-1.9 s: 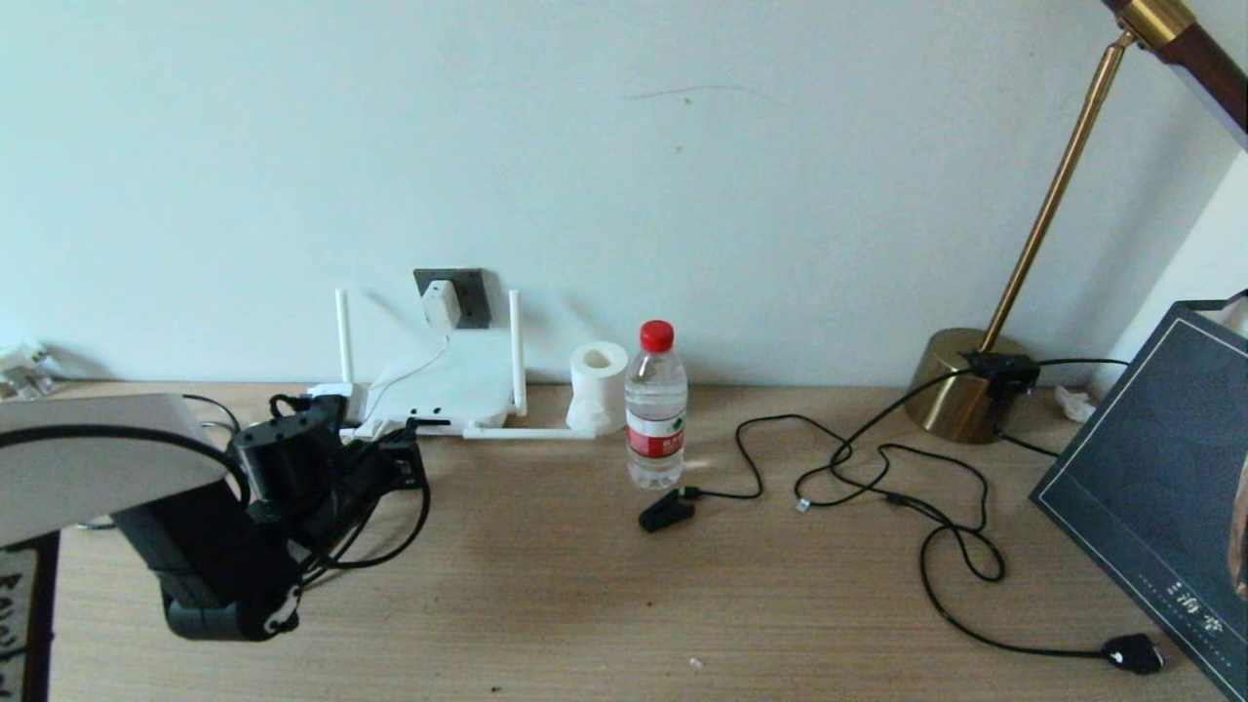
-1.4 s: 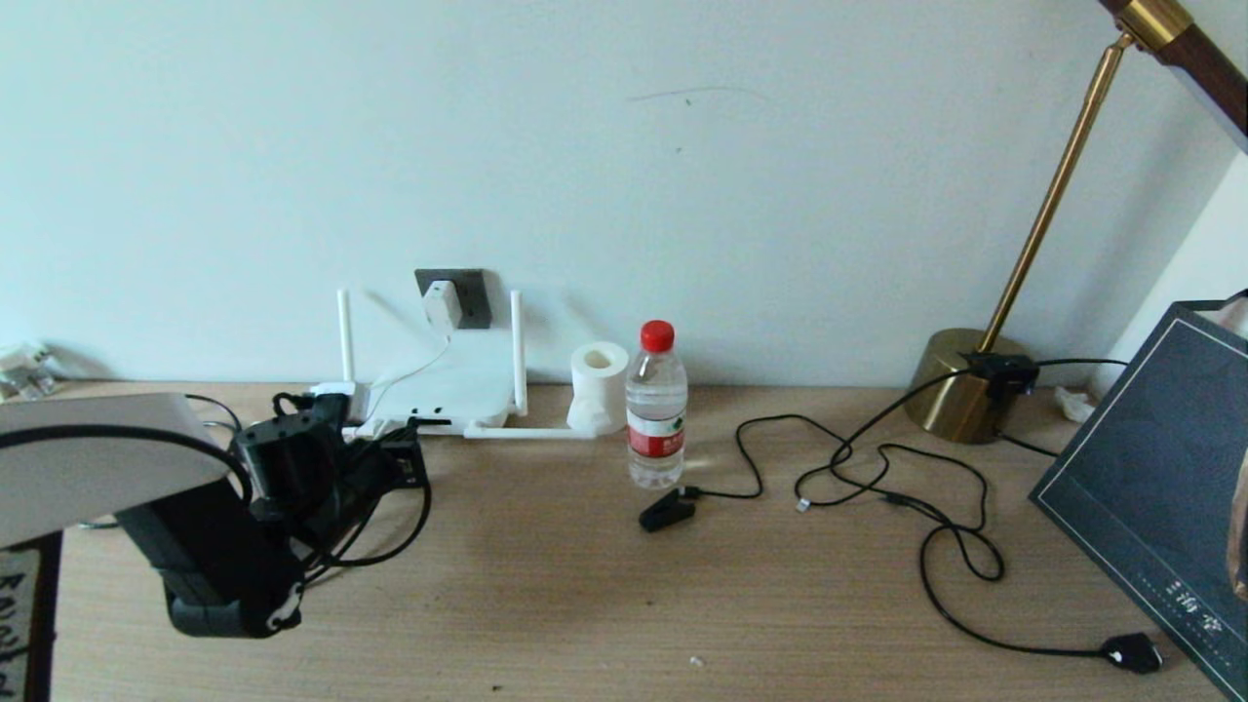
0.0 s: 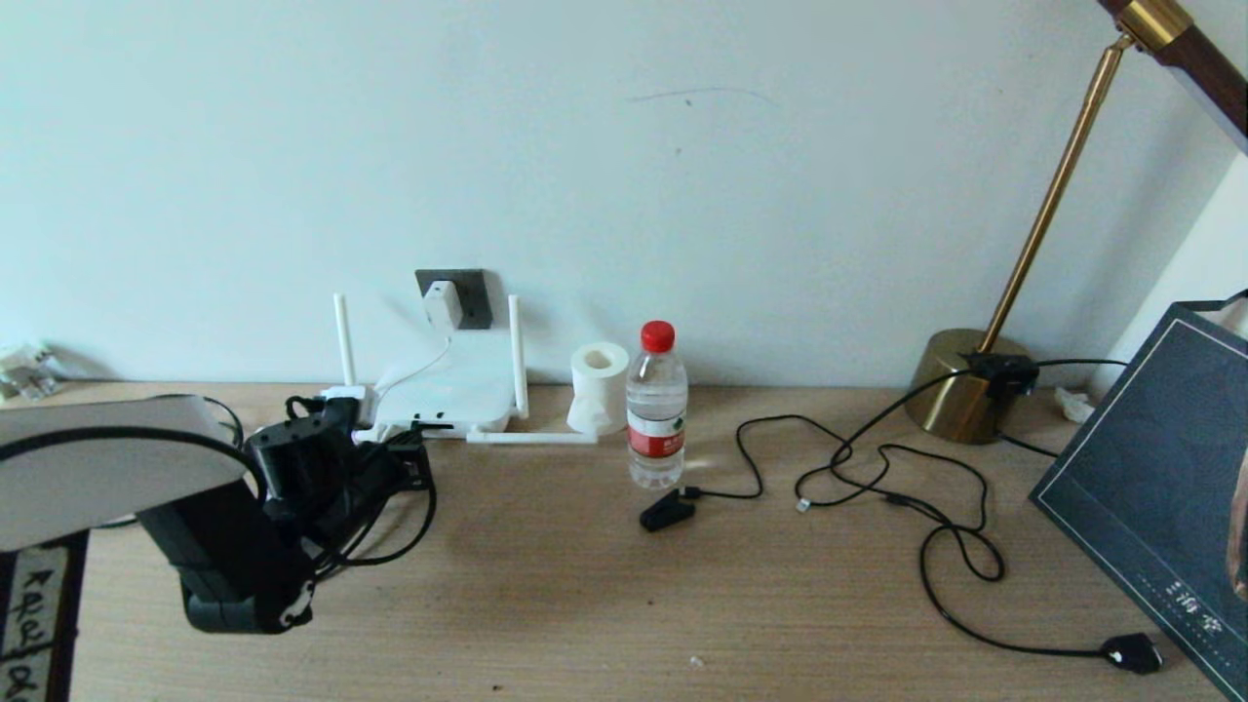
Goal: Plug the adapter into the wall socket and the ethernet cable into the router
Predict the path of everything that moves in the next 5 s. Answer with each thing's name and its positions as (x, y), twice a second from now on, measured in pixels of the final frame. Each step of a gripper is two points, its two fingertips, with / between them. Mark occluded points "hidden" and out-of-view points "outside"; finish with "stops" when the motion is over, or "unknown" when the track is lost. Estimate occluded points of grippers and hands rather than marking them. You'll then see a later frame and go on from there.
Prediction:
robot's left gripper: (410, 433)/(414, 433) (400, 436)/(425, 436) (380, 443)/(438, 444) (371, 466)/(442, 470) (370, 434)/(429, 439) (356, 369)/(360, 369) (232, 582)/(236, 584) outside outside outside outside

